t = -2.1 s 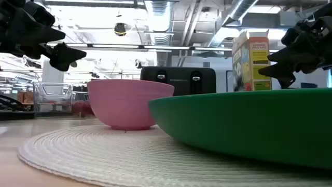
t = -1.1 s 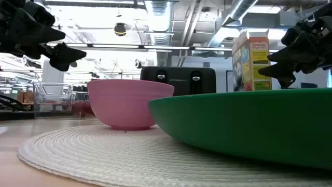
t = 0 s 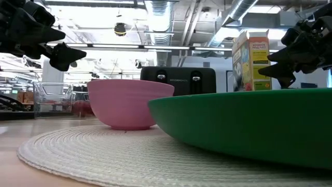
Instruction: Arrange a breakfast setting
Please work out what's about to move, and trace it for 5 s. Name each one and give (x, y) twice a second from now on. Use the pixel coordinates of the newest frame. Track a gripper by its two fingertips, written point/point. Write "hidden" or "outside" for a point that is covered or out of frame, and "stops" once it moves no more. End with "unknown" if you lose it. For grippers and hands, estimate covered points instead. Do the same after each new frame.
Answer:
robot's left gripper: (85, 55)/(65, 38) (85, 55)/(65, 38) (85, 55)/(65, 38) (85, 55)/(65, 38) (85, 55)/(65, 38) (85, 55)/(65, 38) (85, 55)/(65, 38) (85, 55)/(65, 38) (85, 55)/(65, 38) (90, 55)/(77, 44) (90, 54)/(78, 44)
robot's right gripper: (267, 58)/(259, 73) (267, 58)/(259, 73) (265, 59)/(258, 73) (265, 50)/(255, 69) (261, 44)/(254, 64) (263, 14)/(252, 38) outside outside outside outside outside/(187, 8)

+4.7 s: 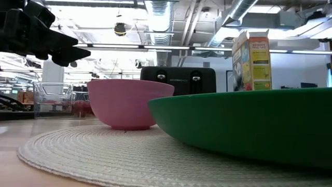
robot's right gripper: outside (170, 8)/(181, 20) (166, 36)/(180, 45) (174, 58)/(189, 63) (173, 73)/(188, 76) (176, 75)/(189, 77) (179, 76)/(187, 78) (182, 78)/(186, 79) (181, 77)/(185, 77) (181, 75)/(185, 76) (182, 72)/(186, 73)

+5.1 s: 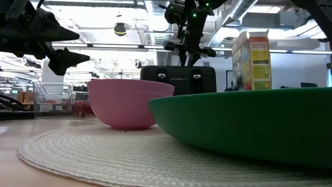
slice of toast: hidden hidden (184, 46) (193, 16) hidden hidden hidden hidden hidden hidden hidden
robot's left gripper: (89, 59)/(79, 39) (89, 59)/(79, 39) (89, 59)/(79, 39) (89, 59)/(79, 39) (89, 59)/(81, 40) (90, 59)/(81, 40) (90, 61)/(83, 43) (90, 62)/(87, 45) stops
robot's right gripper: (181, 70)/(185, 71) (182, 60)/(186, 61) (184, 39)/(187, 40) (194, 11)/(197, 13) outside outside outside outside outside outside outside

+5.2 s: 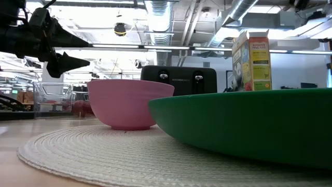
slice of toast: hidden hidden (301, 2) (300, 23) (299, 49) (299, 71) (304, 87) (303, 95) hidden hidden hidden
robot's right gripper: outside outside/(278, 3) (282, 3)/(279, 12) (289, 22)/(286, 31) (289, 42)/(288, 52) (278, 57)/(277, 67) (279, 72)/(279, 82) (280, 70)/(279, 85) (285, 73)/(284, 95) (268, 18)/(267, 46) outside

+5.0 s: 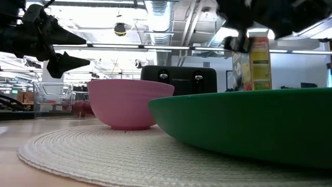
robot's right gripper: outside outside outside (218, 9)/(227, 16) (241, 36)/(258, 43) (251, 59)/(279, 65) (251, 71)/(277, 77) (250, 78)/(275, 85) (246, 82)/(270, 88) (243, 86)/(267, 89) (245, 87)/(264, 89)

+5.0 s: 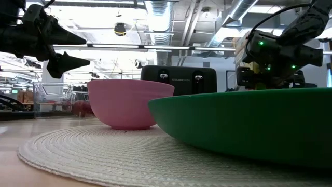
panda cereal box: (254, 72) (256, 71) (255, 68) (249, 52) (238, 25) (228, 18) (222, 24) (217, 34) (213, 43) (211, 45) (209, 47)
robot's right gripper: (245, 87)/(264, 89) (249, 88)/(261, 89) (249, 83)/(261, 84) (249, 62)/(259, 63) (244, 31)/(250, 30) (241, 23)/(244, 18) (239, 29)/(236, 20) (245, 47)/(238, 38) (242, 47)/(234, 38) (239, 44)/(230, 34) (235, 44)/(226, 33)

